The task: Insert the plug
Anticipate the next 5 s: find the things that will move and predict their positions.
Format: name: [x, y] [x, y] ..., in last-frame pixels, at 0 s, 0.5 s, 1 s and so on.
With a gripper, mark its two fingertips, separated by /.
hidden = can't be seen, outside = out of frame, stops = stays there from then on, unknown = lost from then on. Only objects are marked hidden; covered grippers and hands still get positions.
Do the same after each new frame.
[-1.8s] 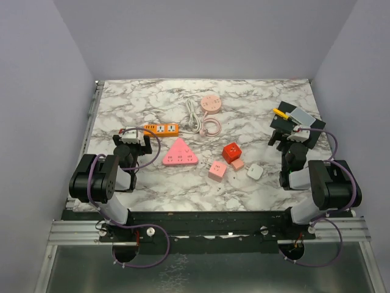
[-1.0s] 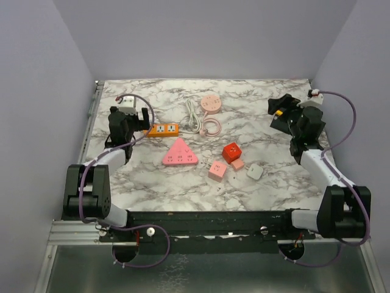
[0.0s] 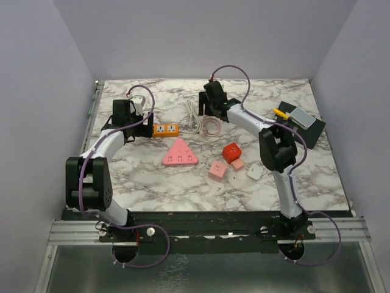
round pink socket hub: hidden hidden hidden hidden hidden [238, 100] [249, 130] [227, 164] [211, 189] stops
coiled pink cord: [210, 126] [210, 126] [213, 127] [216, 127] [230, 125] [259, 133] [276, 163] [263, 183] [248, 195] [249, 189] [250, 184]
robot's left gripper: [133, 128]/[152, 131] [132, 128]/[152, 131] [132, 128]/[151, 131] [132, 125]/[151, 127] [132, 125]/[151, 127] [132, 126]/[151, 128] [137, 122]/[156, 125] [149, 120]/[167, 126] [148, 118]/[166, 125] stops
robot's right gripper: [202, 111]/[216, 111] [201, 109]/[210, 111] [203, 115]/[212, 116] [206, 116]/[206, 116] [221, 111]/[221, 111] [250, 117]/[251, 117] [265, 142]/[266, 142] [246, 170]/[246, 170] [226, 194]/[226, 194] [229, 193]/[230, 192] [230, 191]/[232, 186]

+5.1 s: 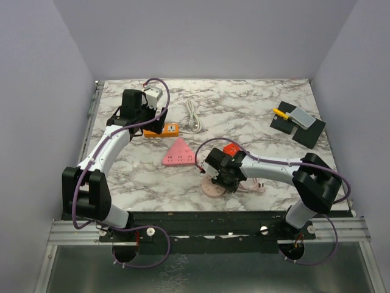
round pink socket hub: [213, 187] [224, 173] [228, 167] stops
orange power strip: [161, 129] [161, 129] [161, 129] [161, 129] [161, 129] [161, 131] [159, 137] [144, 151] [142, 162] [139, 166] [130, 168]
pink triangular power strip: [180, 154] [180, 154] [180, 154] [180, 154] [180, 154] [180, 154] [180, 154] [180, 154] [183, 160] [184, 162] [187, 155]
coiled pink cord: [250, 184] [258, 177] [261, 173] stops
bundled white cord: [193, 117] [193, 117] [193, 117] [193, 117] [193, 117] [193, 117] [192, 118] [183, 123] [180, 137] [177, 142] [174, 143]
robot's left gripper: [145, 118]/[164, 125] [143, 117]/[162, 125] [143, 117]/[162, 125] [147, 123]/[161, 136] [156, 117]/[163, 133] [159, 122]/[163, 135] [154, 132]/[156, 141] [136, 147]/[138, 156] [132, 157]/[132, 168] [134, 161]/[133, 171] [122, 163]/[121, 173]
robot's right gripper: [231, 189]/[233, 186] [243, 175]/[243, 174] [234, 176]/[242, 163] [210, 158]/[223, 141] [206, 163]/[220, 148] [206, 161]/[220, 148] [205, 160]/[220, 147] [185, 160]/[198, 147] [180, 160]/[194, 147] [180, 161]/[192, 149] [184, 149]/[198, 136]

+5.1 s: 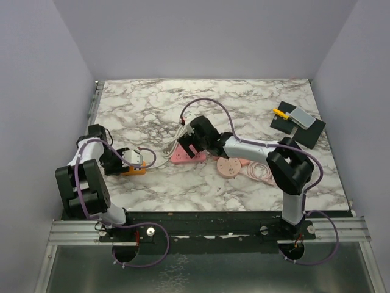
orange power strip: [128, 168] [124, 168] [126, 169] [145, 170] [165, 168] [176, 165] [172, 168] [169, 171] stops
pink triangular power strip: [188, 153] [190, 147] [199, 140] [211, 130] [215, 124] stops
red cube plug adapter: hidden [236, 146] [236, 146] [236, 146] [236, 146] [236, 146] [236, 146] [236, 146] [234, 143] [221, 136] [200, 129]
bundled white cord: [174, 143] [174, 141] [172, 144] [175, 144] [184, 143] [193, 145] stops
robot's left gripper: [120, 163]/[119, 173] [114, 163]/[114, 173] [116, 163]/[116, 173] [139, 164]/[137, 174] [158, 163]/[156, 173] [169, 160]/[167, 170] [165, 165]/[164, 175] [163, 157]/[163, 177] [167, 134]/[168, 157] [177, 121]/[174, 144] [190, 126]/[182, 140]
robot's right gripper: [186, 150]/[200, 136] [166, 178]/[176, 162] [169, 162]/[181, 150] [185, 150]/[198, 138] [198, 135]/[214, 124] [228, 144]/[246, 138] [233, 148]/[252, 144] [233, 149]/[245, 146] [231, 148]/[242, 144] [224, 137]/[234, 132] [198, 137]/[205, 129]

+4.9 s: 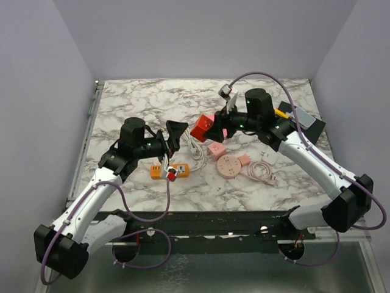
red cube plug adapter: [202, 128] [192, 132] [190, 133] [184, 128] [178, 123] [181, 116] [189, 124] [191, 125] [189, 124] [188, 126] [192, 117]
robot's left gripper: [188, 126]/[180, 140] [189, 127]/[182, 138] [186, 135]/[183, 140] [179, 126]/[179, 135] [173, 125]/[176, 132] [169, 103]/[178, 116] [180, 123]/[189, 129] [179, 122]/[189, 125] [179, 123]/[188, 125] [172, 121]/[190, 122] [155, 97]/[175, 110]
robot's right gripper: [204, 135]/[211, 126] [193, 139]/[199, 130] [189, 140]/[195, 131] [206, 142]/[219, 123] [195, 141]/[203, 120] [203, 141]/[214, 117] [197, 140]/[207, 115] [188, 137]/[199, 114] [183, 134]/[193, 117] [183, 132]/[192, 119] [190, 126]/[201, 117]

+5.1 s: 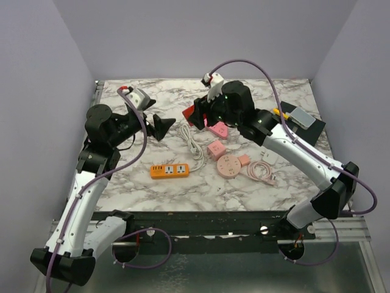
red cube plug adapter: [193, 115] [182, 121] [180, 126] [180, 128] [181, 131] [190, 138] [204, 149] [211, 153] [213, 149] [212, 150] [210, 152]
bundled white cord: [193, 145] [193, 145] [193, 145] [193, 145] [193, 145] [193, 145] [193, 145] [193, 145] [191, 137] [190, 131] [190, 131]
robot's left gripper: [156, 101]/[175, 118] [166, 116]/[178, 141] [172, 117]/[183, 140] [175, 121]/[181, 135] [174, 122]/[181, 136] [168, 135]/[175, 158] [165, 156]/[166, 177] [164, 159]/[164, 179] [162, 165]/[165, 173] [167, 167]/[174, 177] [165, 157]/[177, 174]
robot's right gripper: [189, 119]/[200, 111] [178, 124]/[189, 120] [171, 130]/[182, 126] [169, 132]/[185, 126] [173, 129]/[183, 126] [194, 143]/[206, 141] [203, 152]/[215, 151] [208, 152]/[219, 151] [211, 149]/[224, 148] [207, 147]/[220, 146] [204, 150]/[216, 147]

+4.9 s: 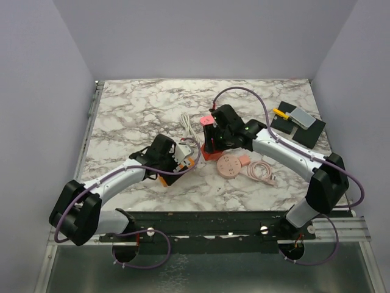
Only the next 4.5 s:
red cube plug adapter: [211, 151] [202, 156] [189, 160] [186, 159] [187, 159] [188, 161] stops
robot's left gripper: [165, 162]/[177, 178] [135, 116]/[155, 126] [127, 125]/[146, 127] [127, 130]/[146, 131] stops
robot's right gripper: [206, 150]/[218, 147] [197, 156]/[207, 151] [188, 165]/[195, 157] [181, 156]/[191, 148] [183, 159]/[193, 151] [183, 162]/[193, 153] [182, 161]/[192, 153] [182, 160]/[192, 152] [181, 162]/[191, 154] [181, 164]/[192, 156]

